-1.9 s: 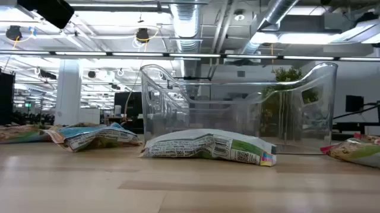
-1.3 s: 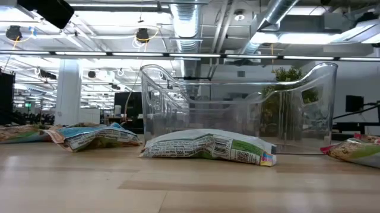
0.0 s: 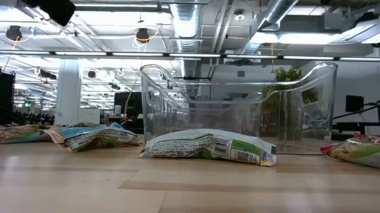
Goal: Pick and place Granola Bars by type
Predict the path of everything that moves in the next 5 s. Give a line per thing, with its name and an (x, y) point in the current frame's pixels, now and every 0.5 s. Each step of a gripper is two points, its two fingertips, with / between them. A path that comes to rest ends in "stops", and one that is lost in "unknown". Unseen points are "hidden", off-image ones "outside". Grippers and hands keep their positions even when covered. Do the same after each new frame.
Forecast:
robot's left gripper: (76, 11)/(76, 11) outside outside (108, 38)/(108, 36) (108, 65)/(113, 61) (108, 88)/(114, 86) (106, 106)/(113, 105) (103, 110)/(111, 108) (108, 124)/(117, 122) (105, 124)/(114, 123) (106, 135)/(116, 133)

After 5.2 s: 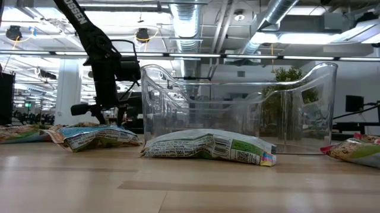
blue granola bar: (115, 127) (117, 128) (126, 119) (138, 93) (150, 65) (161, 55) (169, 49) (173, 47) (179, 55) (180, 77) (180, 97)
robot's left gripper: (108, 135)/(117, 133) (113, 133)/(114, 133) (126, 123)/(127, 123) (143, 98)/(144, 98) (163, 59)/(164, 58) (168, 51)/(168, 49) (171, 49)/(171, 48) (174, 46)/(175, 45) (184, 53)/(184, 53) (185, 75)/(186, 75) (181, 99)/(182, 98)

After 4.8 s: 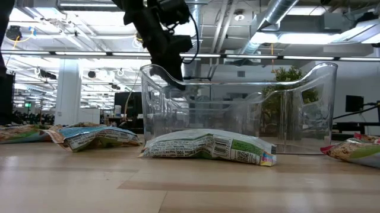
blue granola bar: (181, 91) (177, 106) (174, 120) (174, 123) (173, 127) stops
robot's left gripper: (182, 91)/(183, 90) (180, 104)/(181, 104) (177, 106)/(181, 105) (179, 104)/(183, 103) (181, 72)/(184, 71) (156, 54)/(156, 53) (122, 55)/(120, 54) (103, 78)/(100, 77) (99, 101)/(90, 100) (100, 131)/(90, 133) (104, 138)/(95, 141)

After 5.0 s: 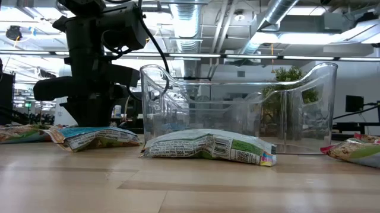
blue granola bar: hidden hidden (106, 118) (114, 89) (137, 64) (157, 47) (162, 51) (173, 62) (187, 75) (192, 85) (190, 97)
robot's left gripper: (104, 138)/(95, 141) (102, 139)/(100, 139) (112, 123)/(111, 123) (122, 88)/(122, 87) (143, 66)/(144, 65) (165, 46)/(166, 44) (165, 48)/(166, 47) (179, 60)/(180, 59) (199, 75)/(200, 74) (198, 81)/(199, 80) (197, 95)/(198, 95)

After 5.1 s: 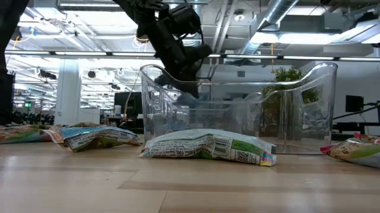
blue granola bar: (190, 100) (190, 113) (191, 114) (191, 125) (191, 128) stops
robot's left gripper: (197, 99)/(198, 98) (197, 113)/(198, 113) (197, 113)/(199, 112) (200, 111)/(205, 108) (200, 81)/(205, 78) (177, 54)/(181, 50) (137, 50)/(138, 48) (113, 45)/(112, 42) (93, 49)/(90, 47) (69, 90)/(65, 88) (72, 114)/(68, 113)

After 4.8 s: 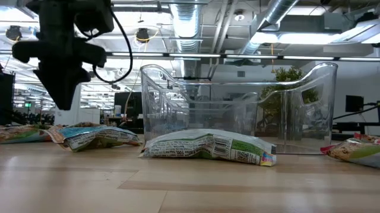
white and purple granola bar: (77, 130) (77, 130) (77, 130) (77, 130) (77, 130) (77, 130) (80, 128) (99, 112) (125, 78) (145, 47) (165, 40)
robot's left gripper: (67, 110)/(63, 109) (73, 114)/(69, 113) (85, 111)/(81, 111) (86, 121)/(79, 123) (85, 127)/(77, 128) (82, 132)/(76, 134) (79, 133)/(78, 133) (99, 120)/(99, 120) (128, 80)/(129, 79) (151, 39)/(151, 39) (163, 38)/(164, 37)

